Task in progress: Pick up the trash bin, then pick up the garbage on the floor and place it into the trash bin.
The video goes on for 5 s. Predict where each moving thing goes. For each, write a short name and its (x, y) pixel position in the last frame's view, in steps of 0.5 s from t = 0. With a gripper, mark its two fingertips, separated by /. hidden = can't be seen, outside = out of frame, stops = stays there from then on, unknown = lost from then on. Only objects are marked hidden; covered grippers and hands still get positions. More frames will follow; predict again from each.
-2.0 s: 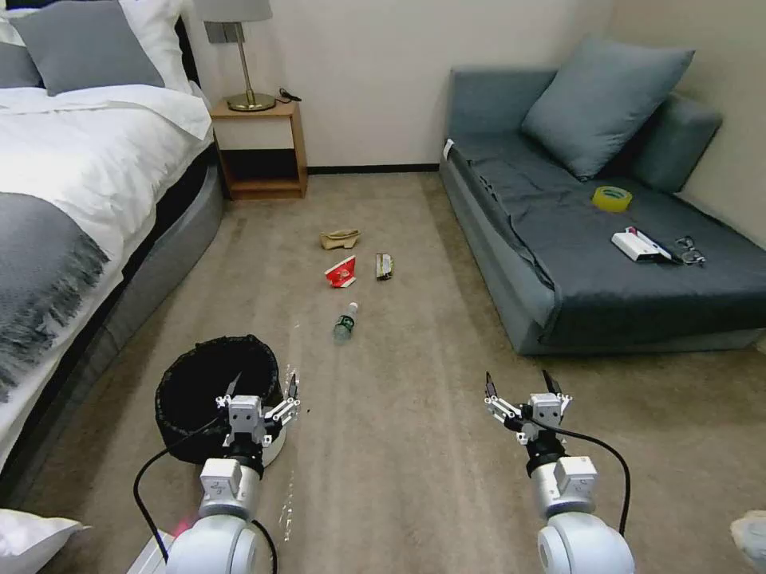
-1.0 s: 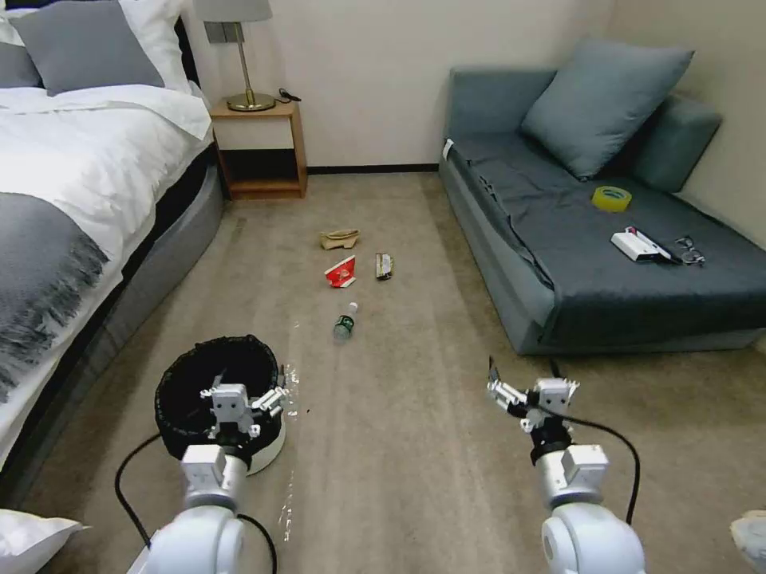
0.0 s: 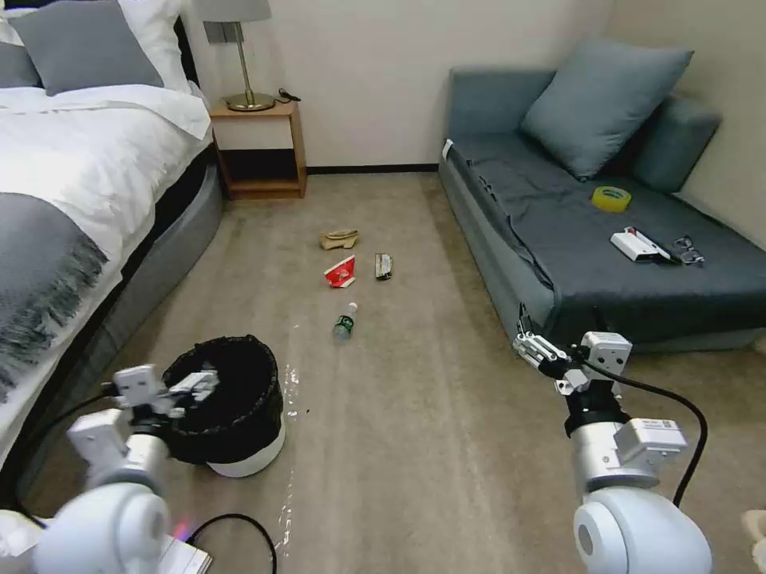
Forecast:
trash bin with black liner: (221, 405) (221, 405) (221, 405) (221, 405) (221, 405) (219, 406) (218, 408) (215, 412) (207, 404) (197, 393) (193, 389)
plastic bottle with green label: (345, 324) (345, 324) (345, 324) (345, 324) (345, 324) (345, 324) (345, 324) (345, 324) (344, 325) (344, 325) (343, 345)
crushed red paper cup: (341, 273) (341, 273) (341, 273) (341, 273) (341, 273) (341, 273) (341, 273) (341, 273) (341, 273) (340, 274) (339, 288)
robot's left gripper: (139, 379)/(201, 361) (106, 390)/(168, 365) (115, 398)/(174, 373) (115, 407)/(171, 382) (130, 434)/(181, 407) (145, 436)/(181, 416) (163, 430)/(172, 425) (164, 423)/(167, 422) (124, 393)/(125, 392) stops
robot's right gripper: (594, 314)/(524, 310) (594, 315)/(525, 310) (594, 316)/(524, 312) (591, 317)/(522, 312) (585, 316)/(517, 312) (581, 316)/(515, 312) (584, 316)/(516, 312) (593, 313)/(524, 308) (604, 293)/(535, 285) (602, 287)/(532, 283) (599, 287)/(530, 284)

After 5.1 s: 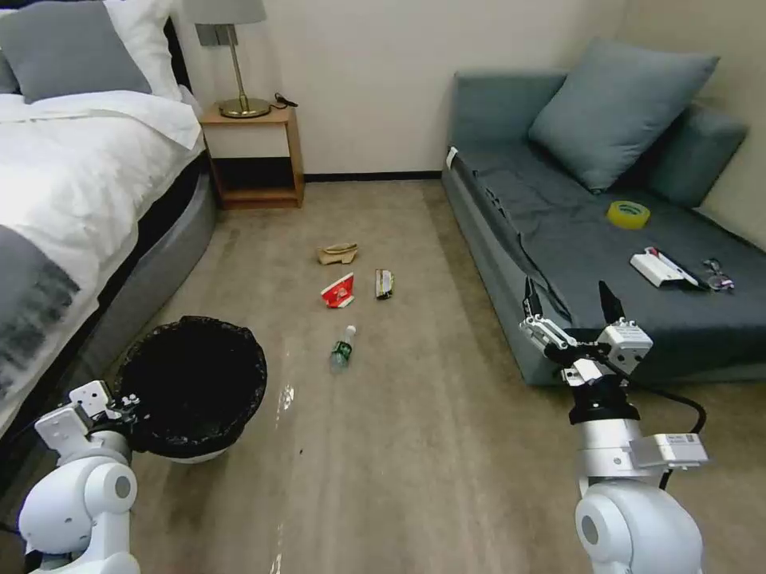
trash bin with black liner: (193, 389) (189, 386) (187, 386) (187, 385) (184, 386) (177, 387) (171, 379) (176, 372) (178, 373) stops
plastic bottle with green label: (342, 350) (339, 379) (335, 419) (331, 456) (329, 474) stops
silver and yellow snack wrapper: (384, 283) (384, 303) (385, 327) (385, 350) (385, 361) stops
crushed red paper cup: (339, 292) (336, 313) (332, 341) (329, 366) (327, 378) stops
robot's left gripper: (127, 395)/(129, 394) (126, 393)/(128, 392) (123, 392)/(125, 392) (121, 394)/(123, 393) (122, 390)/(123, 390) (111, 396)/(113, 395) (98, 386)/(100, 385) (107, 380)/(109, 379) stops
robot's right gripper: (599, 288)/(530, 285) (599, 288)/(529, 285) (595, 286)/(526, 285) (585, 287)/(517, 286) (531, 297)/(473, 292) (409, 345)/(363, 347) (375, 395)/(332, 407) (367, 434)/(326, 451) (352, 455)/(312, 475) (355, 458)/(316, 478) (356, 461)/(318, 483)

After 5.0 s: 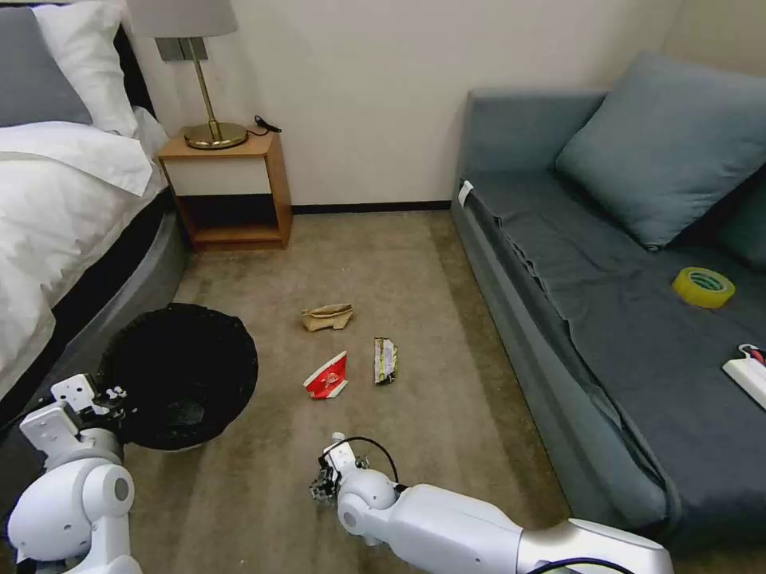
trash bin with black liner: (180, 377) (181, 378) (183, 377) (193, 384) (204, 391) (219, 393) (223, 391) (218, 390) (212, 388) (208, 386) (205, 384)
plastic bottle with green label: (329, 474) (330, 474) (337, 469) (328, 398) (298, 346) (227, 371) (222, 393) (226, 414) (222, 416) (220, 413) (218, 410)
robot's left gripper: (110, 385)/(112, 384) (113, 386)/(114, 385) (114, 385)/(116, 384) (121, 387)/(123, 386) (143, 396)/(145, 395) (158, 396)/(160, 395) (162, 395)/(164, 394) (155, 394)/(157, 393) (147, 392)/(148, 391) stops
robot's right gripper: (356, 461)/(318, 483) (357, 462)/(322, 482) (353, 469)/(339, 477) (344, 434)/(337, 438) (295, 342)/(286, 344) (227, 390)/(216, 394) (251, 390)/(213, 405) (271, 317)/(215, 334) (426, 227)/(369, 232) (550, 279)/(486, 275) (521, 309)/(458, 311)

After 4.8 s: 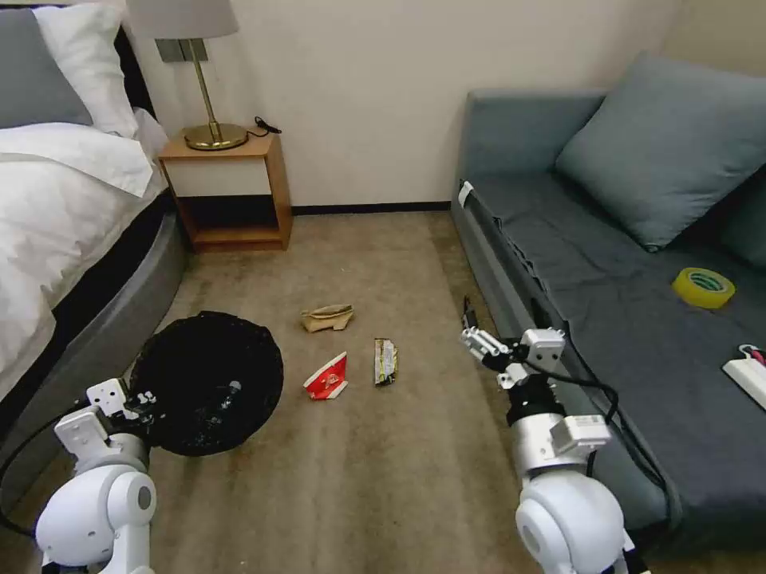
trash bin with black liner: (206, 384) (203, 384) (203, 384) (203, 384) (199, 380) (199, 376) (204, 374) (209, 374) (207, 377) (206, 370) (207, 366)
plastic bottle with green label: (219, 410) (217, 410) (217, 411) (216, 411) (212, 406) (212, 402) (216, 401) (220, 402) (217, 405) (217, 398) (219, 393)
silver and yellow snack wrapper: (385, 361) (387, 385) (387, 421) (387, 436) (388, 442) stops
crushed red paper cup: (327, 378) (323, 405) (320, 446) (317, 464) (316, 471) stops
robot's left gripper: (142, 389)/(144, 389) (139, 390)/(141, 390) (140, 392)/(142, 391) (139, 393)/(140, 392) (130, 387)/(132, 386) (138, 383)/(139, 382) (127, 374)/(129, 373) (142, 378)/(144, 378) (140, 382)/(142, 381) (138, 375)/(140, 374) (139, 370)/(140, 369)
robot's right gripper: (528, 306)/(465, 306) (512, 313)/(450, 314) (506, 311)/(446, 312) (499, 313)/(439, 315) (446, 299)/(395, 307) (376, 327)/(338, 355) (378, 395)/(351, 427) (397, 410)/(365, 435) (405, 425)/(372, 448) (414, 435)/(381, 458) (413, 440)/(379, 461)

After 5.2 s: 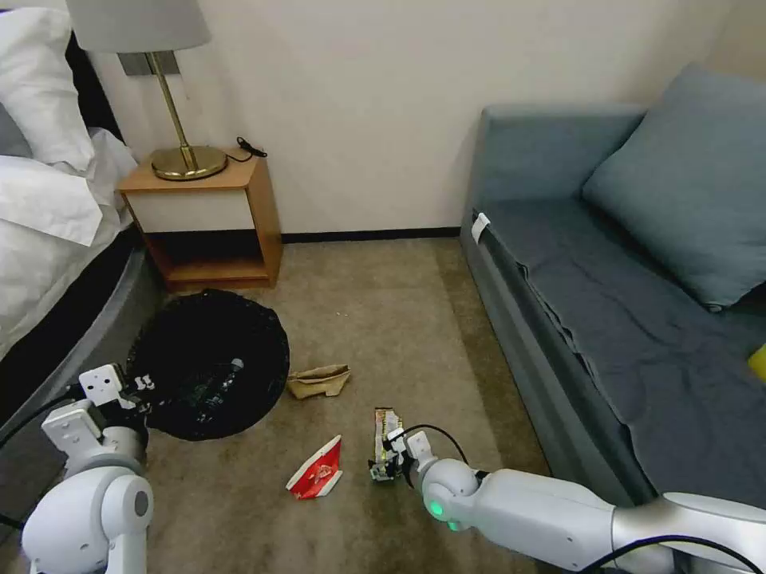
silver and yellow snack wrapper: (388, 442) (388, 442) (388, 441) (388, 440) (390, 438) (394, 430) (345, 389) (261, 327) (236, 333) (227, 355) (222, 372)
robot's right gripper: (405, 444)/(371, 464) (401, 445)/(367, 465) (409, 443)/(375, 463) (408, 445)/(378, 462) (398, 452)/(386, 459) (399, 451)/(399, 451) (383, 386)/(383, 386) (267, 328)/(267, 328) (226, 383)/(220, 386) (248, 372)/(214, 392) (262, 336)/(214, 370)

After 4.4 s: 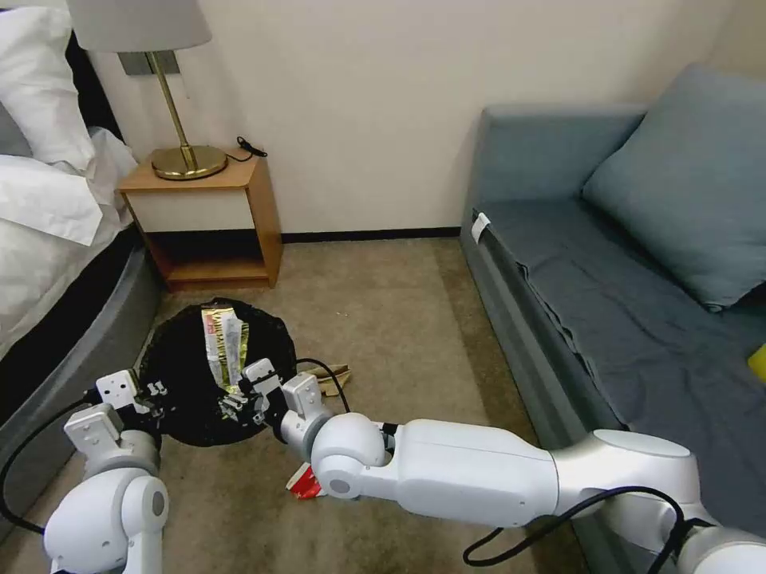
silver and yellow snack wrapper: (227, 352) (223, 369) (219, 386) stops
crushed red paper cup: (316, 471) (316, 471) (316, 471) (316, 471) (316, 471) (316, 471) (316, 471) (317, 474) (316, 472) (313, 456) (348, 399)
robot's right gripper: (244, 374)/(217, 390) (258, 357)/(209, 389) (329, 285)/(294, 321) (326, 381)/(322, 431) (302, 427)/(305, 474) (312, 440)/(315, 485) (319, 449)/(322, 487) (320, 456)/(322, 480) (325, 466)/(325, 467) (320, 465)/(320, 465) (379, 399)/(379, 399)

